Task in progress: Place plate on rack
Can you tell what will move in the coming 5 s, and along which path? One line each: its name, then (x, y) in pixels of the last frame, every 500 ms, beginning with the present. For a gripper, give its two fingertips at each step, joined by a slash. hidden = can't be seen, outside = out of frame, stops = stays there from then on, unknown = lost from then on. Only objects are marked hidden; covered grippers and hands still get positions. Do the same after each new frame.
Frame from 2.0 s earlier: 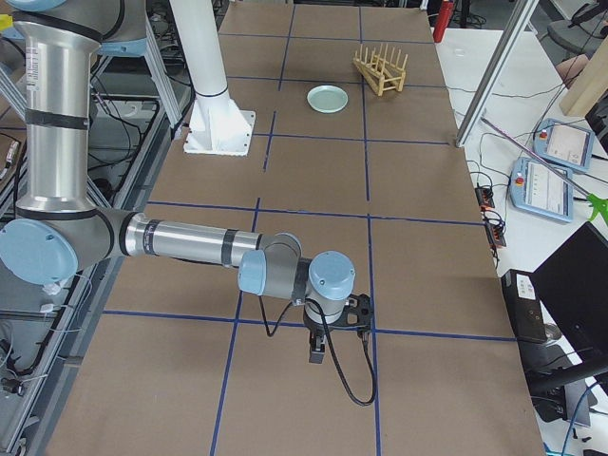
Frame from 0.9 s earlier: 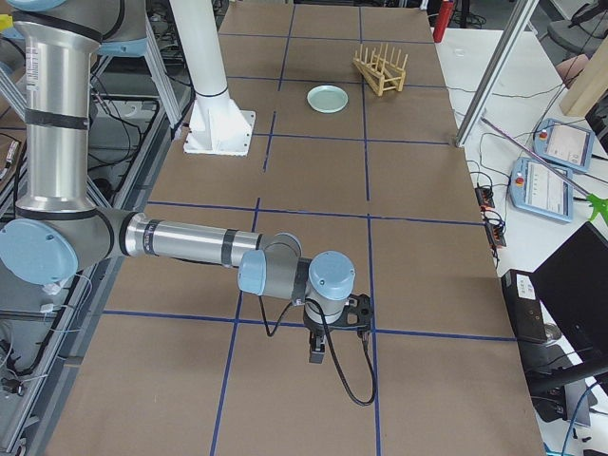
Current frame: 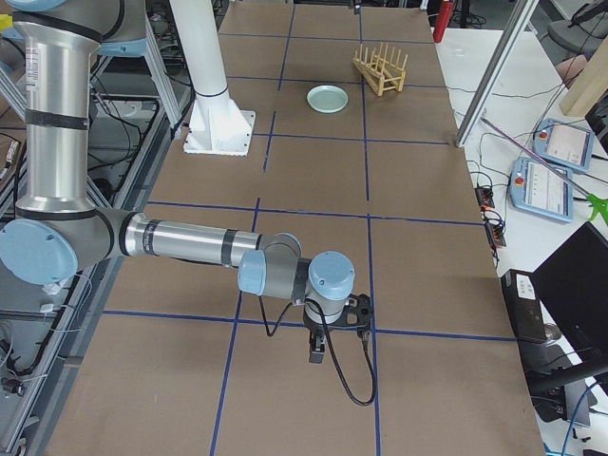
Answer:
pale green plate: (327, 99) (327, 99) (327, 99) (327, 99) (327, 99) (327, 99) (327, 99) (336, 88) (355, 66) (374, 44) (386, 30)
right gripper: (357, 14)/(350, 8) (352, 58)/(344, 50) (349, 84)/(341, 75) (346, 101)/(338, 91) (342, 114)/(335, 103) (339, 115)/(334, 106) (337, 112)/(334, 108) (345, 96)/(343, 94) (363, 67)/(361, 65) (382, 37)/(379, 36) outside

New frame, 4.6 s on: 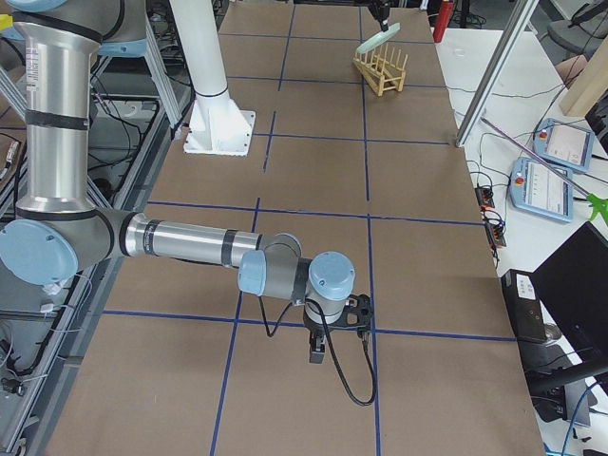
pale green plate: (378, 39) (388, 27) (396, 17) (400, 21) (402, 28) (400, 37) (397, 45) (395, 49) stops
right gripper: (386, 30)/(383, 29) outside outside outside (401, 11)/(399, 12) (399, 21)/(397, 22) (395, 30)/(393, 30) (393, 35)/(391, 35) (393, 37)/(391, 37) (395, 38)/(392, 37) (397, 33)/(393, 30)

